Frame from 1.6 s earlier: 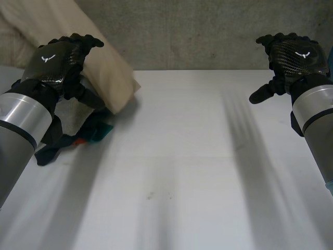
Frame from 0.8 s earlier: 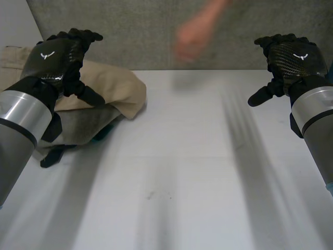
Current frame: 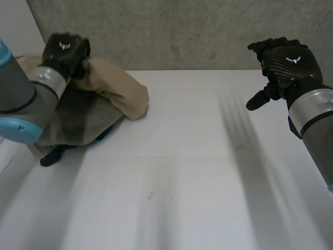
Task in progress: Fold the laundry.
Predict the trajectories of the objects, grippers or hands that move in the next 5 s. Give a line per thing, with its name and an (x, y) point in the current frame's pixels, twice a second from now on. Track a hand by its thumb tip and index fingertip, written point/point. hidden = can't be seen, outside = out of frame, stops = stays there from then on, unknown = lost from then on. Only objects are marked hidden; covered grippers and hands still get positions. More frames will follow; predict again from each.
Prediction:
tan shorts: (86, 83) (113, 104) (141, 125) (154, 135) (169, 142) (203, 151) (203, 152) (208, 157) (206, 150) (203, 140) (200, 138)
gray towel: (73, 116) (78, 115) (84, 115) (88, 116) (91, 116) (91, 112) (55, 104) (56, 113) stops
left robot hand: (82, 75)/(87, 52) (93, 94)/(102, 63) (105, 114)/(117, 74) (107, 120)/(127, 76) (112, 121)/(133, 82) (129, 128)/(138, 105) (68, 107)/(68, 89) (114, 121)/(126, 82) (167, 130)/(192, 84) (223, 137)/(260, 87) (217, 141)/(251, 90)
right robot hand: (248, 107)/(249, 47) (233, 123)/(224, 67) (218, 139)/(199, 87) (193, 143)/(180, 110) (201, 147)/(194, 128) (266, 161)/(253, 135) (263, 164)/(249, 135) (274, 152)/(254, 100) (291, 141)/(275, 85) (308, 132)/(300, 74) (291, 126)/(283, 72)

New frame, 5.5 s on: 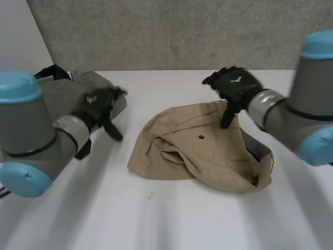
tan shorts: (200, 147) (208, 141) (200, 75) (195, 83) (175, 62) (180, 164) (185, 147) (198, 147) (211, 147) (201, 150) (191, 153)
left robot hand: (121, 140)/(126, 93) (140, 147)/(142, 130) (87, 9)/(91, 4) (111, 31)/(115, 18) (101, 54)/(109, 40) (101, 234)/(120, 209) (129, 111)/(138, 95) (131, 117)/(140, 85) (133, 122)/(142, 74) (143, 140)/(149, 94) (153, 157)/(156, 114)
right robot hand: (224, 127)/(203, 82) (219, 101)/(208, 84) (295, 23)/(288, 9) (265, 48)/(255, 25) (248, 67)/(239, 45) (255, 186)/(240, 169) (243, 138)/(232, 122) (266, 147)/(254, 127) (288, 155)/(277, 132) (260, 160)/(249, 132) (232, 165)/(220, 132)

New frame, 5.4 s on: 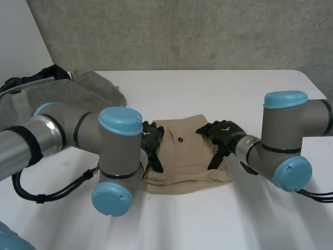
tan shorts: (183, 156) (183, 156) (178, 153) (239, 112) (300, 100) (306, 105) stops
gray towel: (56, 115) (56, 115) (56, 115) (56, 115) (56, 115) (56, 115) (74, 121) (118, 138) (162, 154) (191, 160) (198, 149)
left robot hand: (161, 171)/(162, 130) (189, 141)/(224, 88) (192, 136)/(232, 81) (191, 126)/(230, 68) (194, 120)/(235, 58) (146, 110)/(174, 57) (78, 99)/(89, 58) (98, 108)/(113, 67) (118, 118)/(137, 77) (132, 130)/(153, 91) (136, 148)/(156, 112)
right robot hand: (209, 168)/(197, 132) (214, 183)/(203, 139) (202, 176)/(194, 144) (259, 116)/(259, 99) (317, 98)/(323, 83) outside (254, 145)/(233, 96) (239, 164)/(216, 112) (223, 183)/(200, 128) (220, 183)/(198, 129) (234, 155)/(218, 106)

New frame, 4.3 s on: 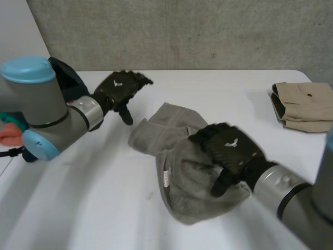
gray towel: (188, 164) (195, 153) (202, 143) (204, 136) (202, 136) (203, 127) (209, 106) (211, 139) (211, 168) (211, 171) (212, 168)
left robot hand: (130, 123)/(152, 82) (134, 141)/(155, 104) (139, 159)/(158, 125) (138, 165)/(154, 132) (128, 153)/(139, 117) (131, 146)/(139, 113) (154, 146)/(163, 127) (143, 172)/(155, 146) (139, 214)/(159, 178) (137, 249)/(169, 211) (159, 241)/(180, 216)
right robot hand: (214, 194)/(190, 137) (228, 166)/(210, 115) (243, 138)/(230, 93) (243, 125)/(235, 88) (221, 135)/(219, 111) (207, 142)/(209, 124) outside outside (266, 73)/(257, 60) (264, 78)/(256, 65) (268, 83)/(259, 71)

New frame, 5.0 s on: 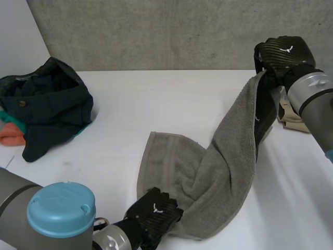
gray towel: (212, 168) (193, 150) (186, 79) (184, 73) (181, 114) (182, 144) (185, 148) (185, 148) (213, 147) (200, 151) (181, 155)
left robot hand: (159, 241)/(180, 216) (93, 151)/(102, 131) outside (101, 100)/(103, 87) (97, 113)/(100, 99) (89, 136)/(96, 119) (102, 148)/(111, 108) (99, 152)/(108, 106) (100, 151)/(110, 103) (96, 148)/(106, 97) (120, 140)/(135, 86)
right robot hand: (268, 83)/(259, 71) (308, 126)/(287, 107) outside (265, 94)/(257, 76) (267, 105)/(257, 87) (269, 123)/(258, 107) (255, 117)/(242, 85) (284, 152)/(270, 122) (324, 141)/(313, 124) (207, 136)/(185, 113) (201, 163)/(174, 118)

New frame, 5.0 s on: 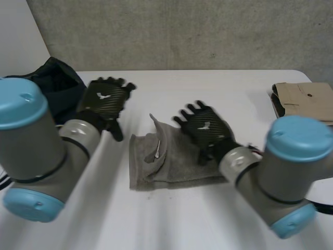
gray towel: (181, 155) (179, 155) (176, 155) (173, 158) (170, 161) (166, 161) (165, 159) (228, 81) (290, 92) (315, 97) (315, 98)
left robot hand: (120, 140)/(135, 86) (116, 147)/(128, 93) (113, 155)/(121, 100) (138, 166)/(142, 115) (166, 170)/(171, 122) (175, 142)/(201, 86) (174, 146)/(207, 91) (171, 127)/(203, 67) (179, 139)/(213, 80) (190, 135)/(227, 71) (105, 101)/(124, 63)
right robot hand: (201, 163)/(174, 118) (196, 156)/(174, 122) (191, 149)/(173, 126) (194, 157)/(179, 124) (195, 171)/(181, 127) (184, 197)/(159, 151) (173, 180)/(153, 147) (232, 76)/(227, 52) (300, 103)/(300, 76) outside (245, 118)/(223, 68)

